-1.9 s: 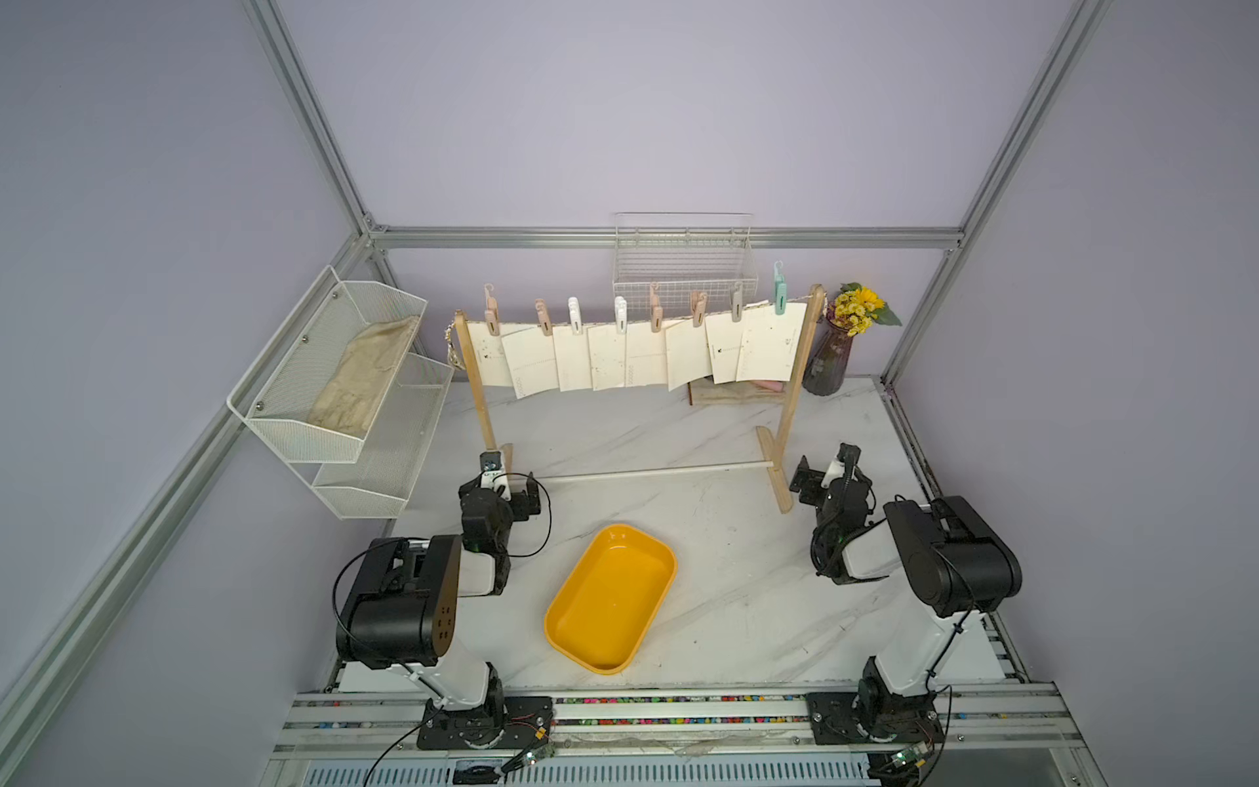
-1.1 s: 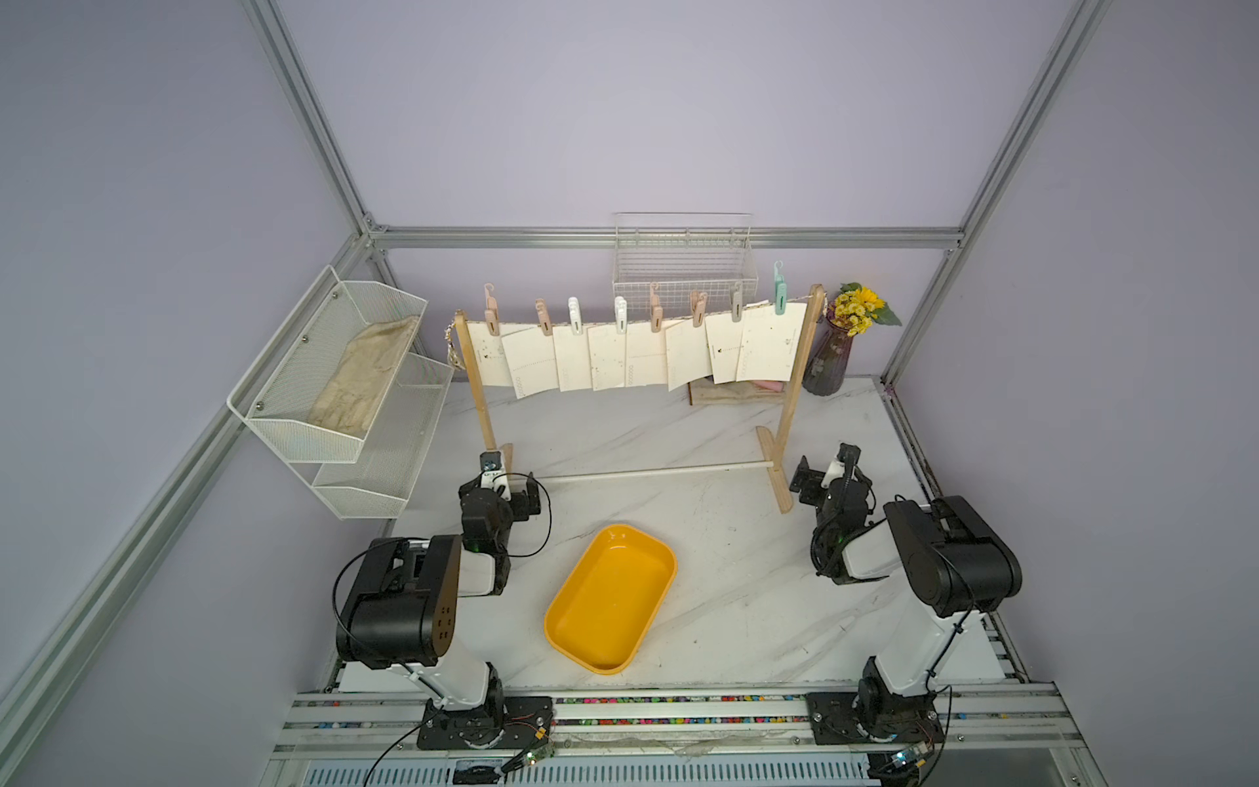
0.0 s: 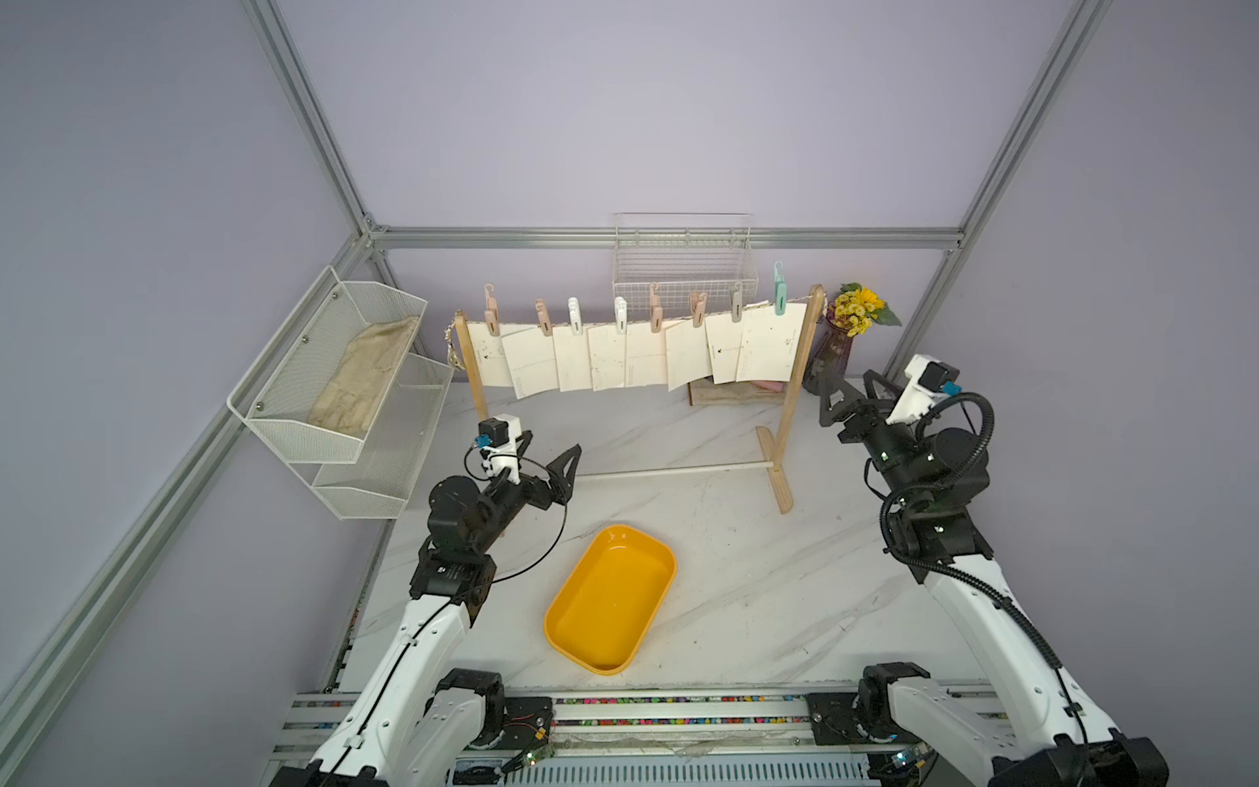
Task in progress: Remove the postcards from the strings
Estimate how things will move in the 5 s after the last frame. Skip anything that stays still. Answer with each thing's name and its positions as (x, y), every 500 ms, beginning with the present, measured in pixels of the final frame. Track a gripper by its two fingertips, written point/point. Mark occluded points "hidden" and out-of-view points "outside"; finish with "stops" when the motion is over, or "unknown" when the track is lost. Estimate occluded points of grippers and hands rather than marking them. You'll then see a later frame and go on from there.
robot's left gripper: (531, 434)/(577, 448) (642, 434)/(675, 475) (729, 383)/(759, 429) (732, 365)/(768, 402) (737, 351)/(772, 389) (741, 350)/(771, 384) (739, 354)/(771, 391) (702, 385)/(737, 433) (670, 411)/(706, 465) (660, 424)/(697, 477) (660, 425)/(697, 476)
robot's right gripper: (825, 371)/(867, 373) (798, 334)/(829, 313) (796, 250)/(831, 229) (794, 269)/(828, 248) (810, 278)/(829, 253) (806, 285)/(822, 259) (820, 296)/(856, 279) (847, 359)/(888, 370) (766, 437)/(802, 441) (770, 422)/(798, 426) (776, 410)/(788, 411)

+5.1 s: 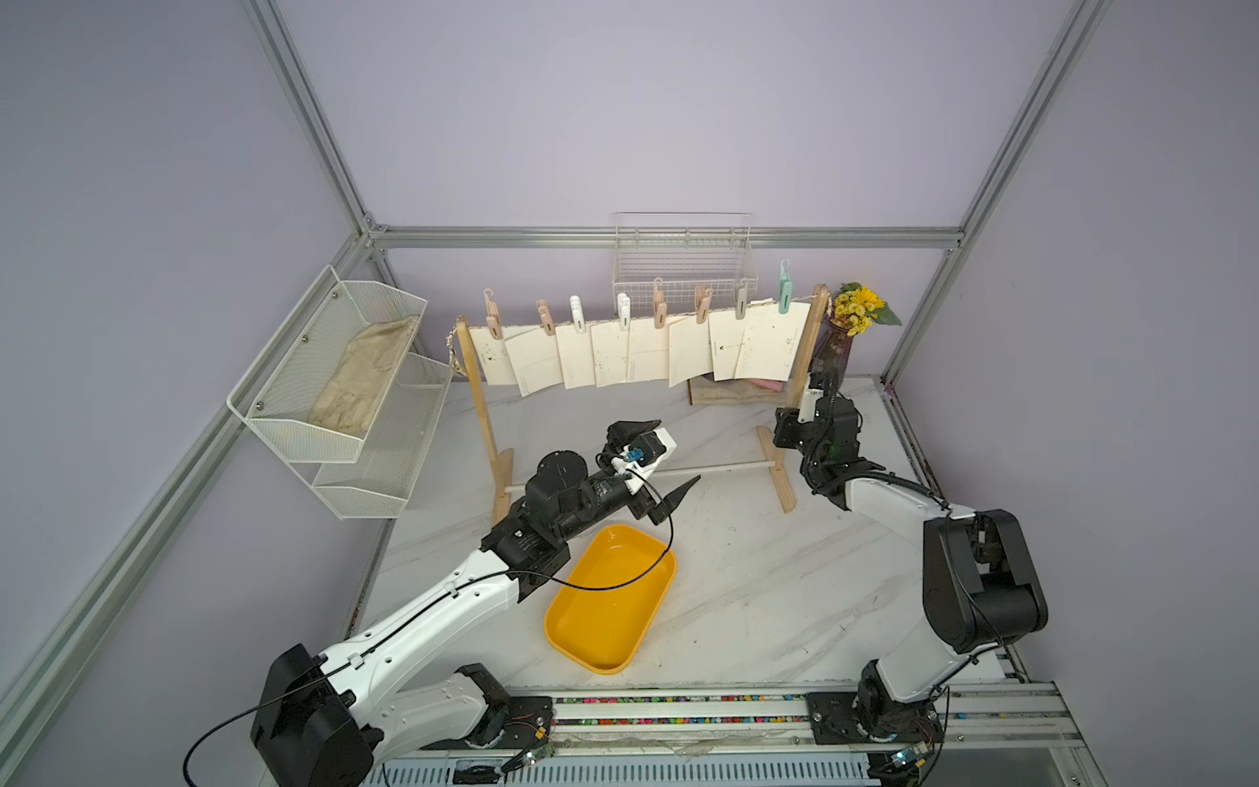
wooden rack with string: (643, 393) (661, 417) (661, 427) (635, 443) (634, 447) stops
teal clothespin: (785, 289) (812, 305) (814, 327) (793, 346) (792, 351) (791, 356) stops
cream postcard: (771, 340) (799, 364) (797, 382) (779, 405) (778, 409) stops
cream postcard: (742, 340) (767, 366) (761, 376) (742, 401) (740, 406) stops
grey clothespin: (742, 299) (765, 317) (763, 334) (742, 350) (740, 357) (739, 364) stops
robot's left gripper: (660, 424)/(697, 476) (660, 425)/(697, 477) (663, 426)/(700, 479) (664, 427)/(700, 480) (677, 442)/(705, 502) (704, 446)/(725, 505) (724, 417)/(749, 471) (734, 415)/(760, 464) (741, 418)/(763, 465) (746, 425)/(762, 460) (753, 437)/(760, 452)
robot's right gripper: (779, 410)/(790, 411) (805, 430)/(817, 433) (803, 461)/(815, 465) (789, 479)/(805, 485) (775, 469)/(821, 477) (750, 502)/(784, 488) (755, 406)/(790, 372) (754, 305)/(805, 280) (799, 314)/(829, 295) (785, 341)/(806, 323) (785, 345)/(805, 325)

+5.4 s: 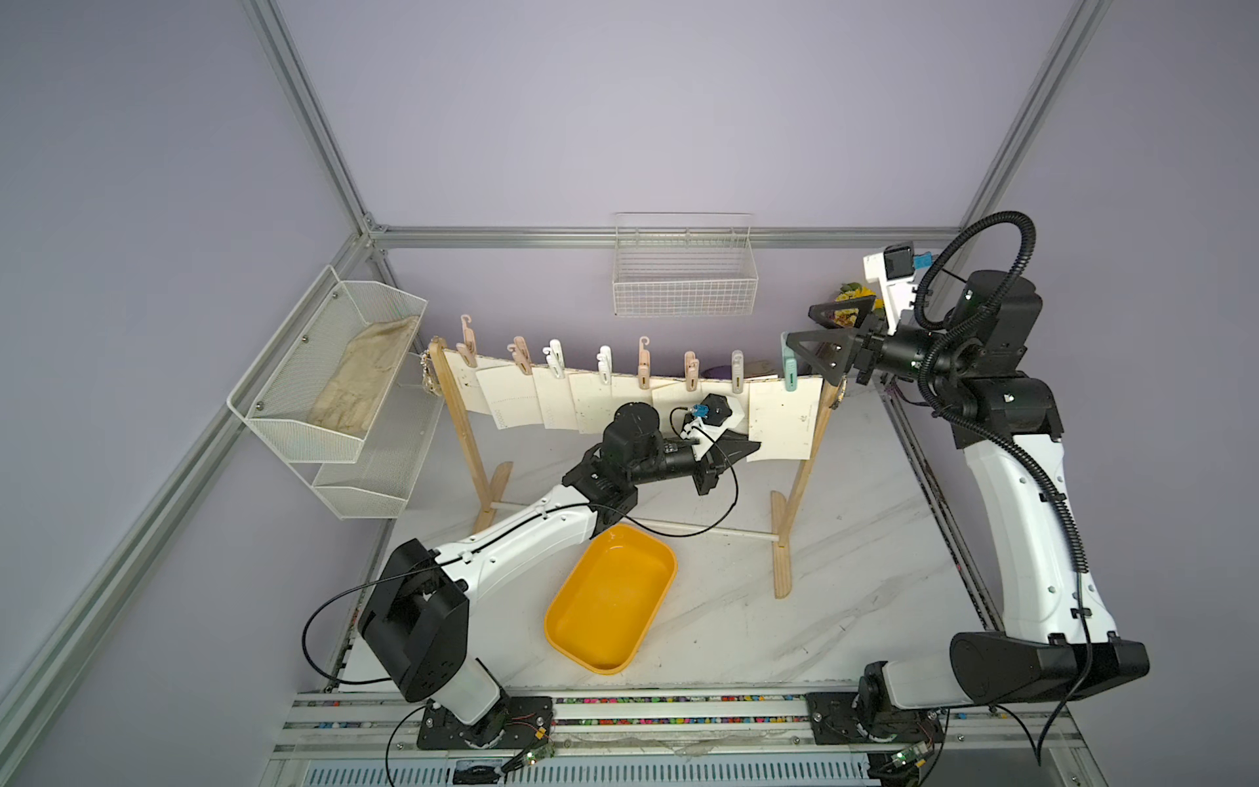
teal clothespin: (789, 362) (791, 364) (791, 364) (779, 360) (783, 360) (785, 356) (788, 341) (797, 317) (771, 348) (673, 468) (586, 604)
cream postcard: (783, 417) (783, 417) (783, 417) (771, 415) (773, 415) (773, 413) (773, 415) (763, 427) (679, 441) (567, 409) (559, 407)
robot's left gripper: (757, 442)/(759, 446) (758, 443)/(758, 444) (756, 442)/(757, 443) (747, 432)/(748, 433) (747, 432)/(748, 433) (748, 431)/(749, 432) (748, 433)/(748, 434) (735, 447)/(736, 448) (654, 465)/(655, 466) (561, 443)/(563, 444) (548, 440)/(550, 441)
robot's right gripper: (791, 338)/(811, 312) (803, 361)/(830, 317) (779, 356)/(796, 319) (757, 369)/(775, 333) (762, 368)/(774, 342) (763, 362)/(771, 344) (765, 345)/(772, 331) (772, 313)/(782, 299) (750, 359)/(758, 337) (653, 480)/(657, 459) (612, 545)/(624, 512)

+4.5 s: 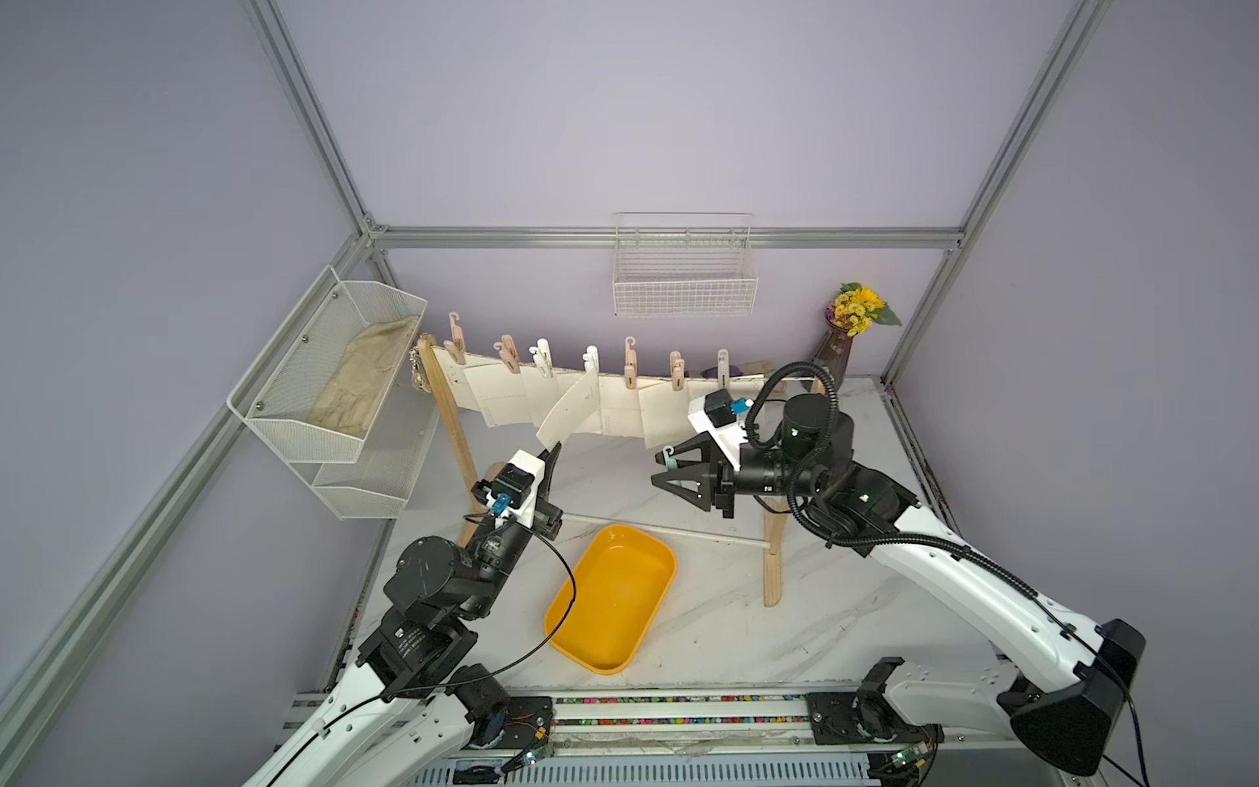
wooden rack with string: (622, 456) (622, 456) (622, 455) (623, 454) (624, 453) (626, 451) (641, 445) (663, 446) (685, 448) (696, 449) (696, 449)
teal clothespin: (673, 468) (586, 604) (583, 615) (579, 627) stops
cream postcard: (567, 409) (559, 407) (606, 438) (654, 469) (692, 494) (692, 490) (692, 488) (703, 497) (713, 507) (739, 543) (762, 575)
cream postcard: (728, 415) (728, 415) (729, 413) (729, 411) (730, 407) (730, 403) (748, 393) (772, 396) (797, 398) (811, 399) (811, 399)
grey clothespin: (724, 370) (724, 370) (725, 368) (725, 366) (726, 364) (728, 360) (744, 352) (770, 354) (796, 355) (811, 356) (811, 356)
robot's left gripper: (561, 443)/(563, 444) (548, 440)/(550, 441) (615, 480)/(616, 481) (657, 512)/(657, 514) (658, 512)/(659, 513) (659, 509)/(660, 510) (660, 507)/(660, 509) (665, 508)/(666, 509) (670, 509)/(671, 511) (706, 565)/(706, 567) (730, 580)/(730, 581)
robot's right gripper: (653, 480)/(657, 459) (612, 545)/(624, 512) (657, 508)/(686, 470) (720, 497)/(758, 489) (721, 482)/(759, 481) (699, 485)/(735, 486) (716, 464)/(753, 469) (767, 456)/(804, 469) (801, 481)/(841, 503) (813, 464)/(852, 475) (833, 467)/(874, 477)

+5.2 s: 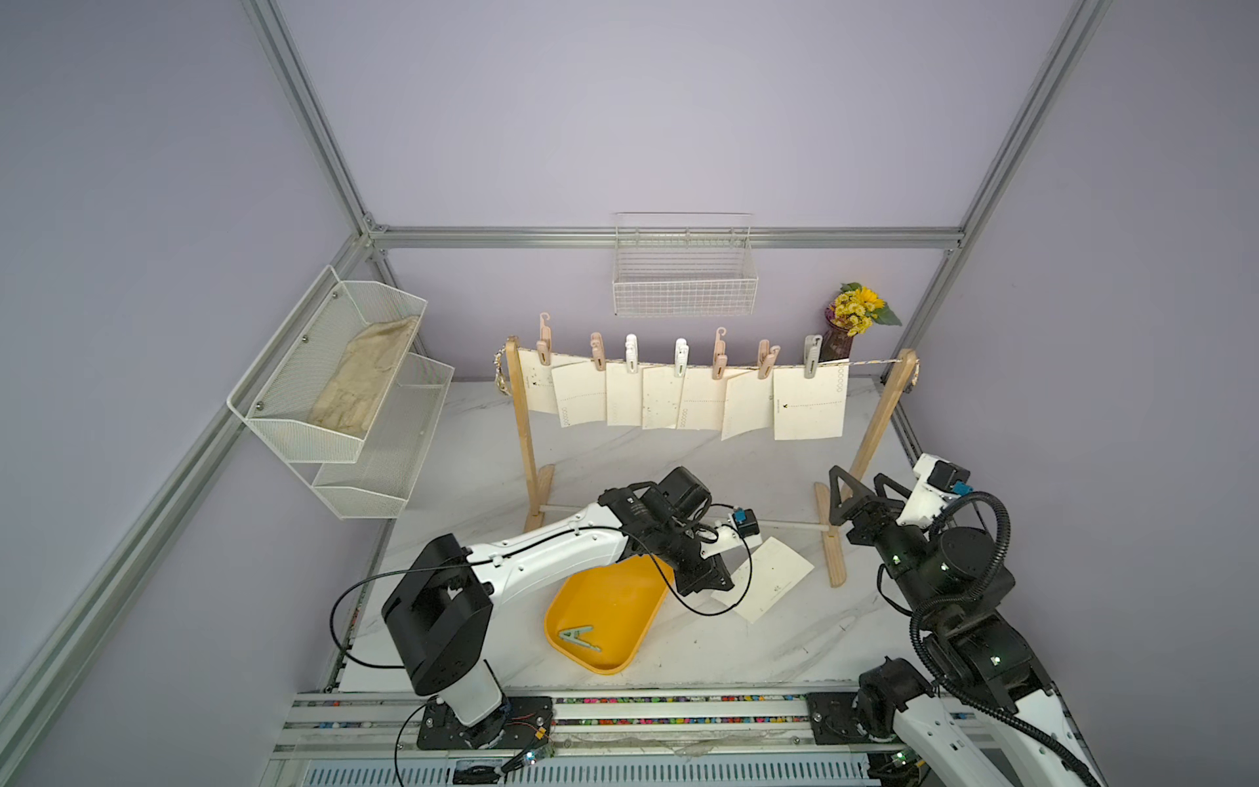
cream postcard: (765, 578) (759, 578) (749, 608) stops
robot's left gripper: (730, 586)/(730, 587) (733, 585)/(733, 586) (716, 574)/(721, 583) (744, 534)/(747, 564) (743, 448)/(766, 506) (767, 412)/(797, 458) (784, 415)/(803, 452) (778, 410)/(789, 429) (782, 415)/(786, 422) (782, 415)/(783, 416) (776, 408)/(777, 409)
robot's right gripper: (835, 468)/(877, 476) (832, 469)/(876, 476) (826, 471)/(870, 478) (781, 473)/(815, 450) (768, 337)/(805, 312) (807, 292)/(852, 284) (807, 315)/(840, 307) (796, 326)/(826, 315) (791, 339)/(820, 326) (792, 345)/(813, 334) (790, 350)/(804, 338)

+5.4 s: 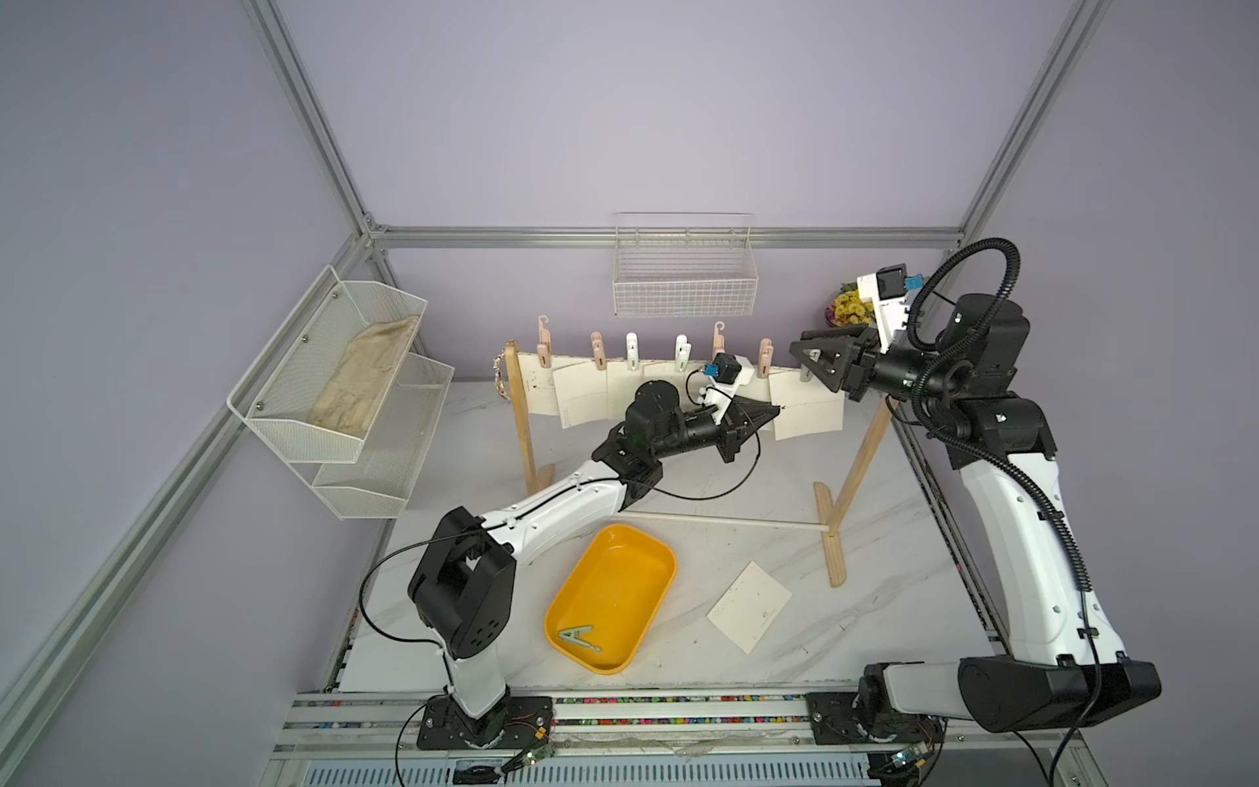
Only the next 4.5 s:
cream postcard: (807, 401) (804, 401) (802, 405) (800, 411) (797, 413) (790, 425) (784, 430) (777, 439) stops
robot's left gripper: (776, 407)/(777, 408) (776, 407)/(777, 408) (778, 412)/(779, 413) (776, 420)/(776, 421) (772, 424)/(773, 425) (765, 435)/(766, 436) (759, 439)/(759, 440) (750, 452)/(751, 453) stops
robot's right gripper: (792, 348)/(802, 339) (792, 347)/(799, 340) (795, 338)/(801, 333) (798, 331)/(806, 324) (791, 339)/(808, 324) (789, 348)/(810, 327) (800, 335)/(825, 318) (789, 349)/(808, 337) (783, 361)/(795, 348) (782, 363)/(791, 351)

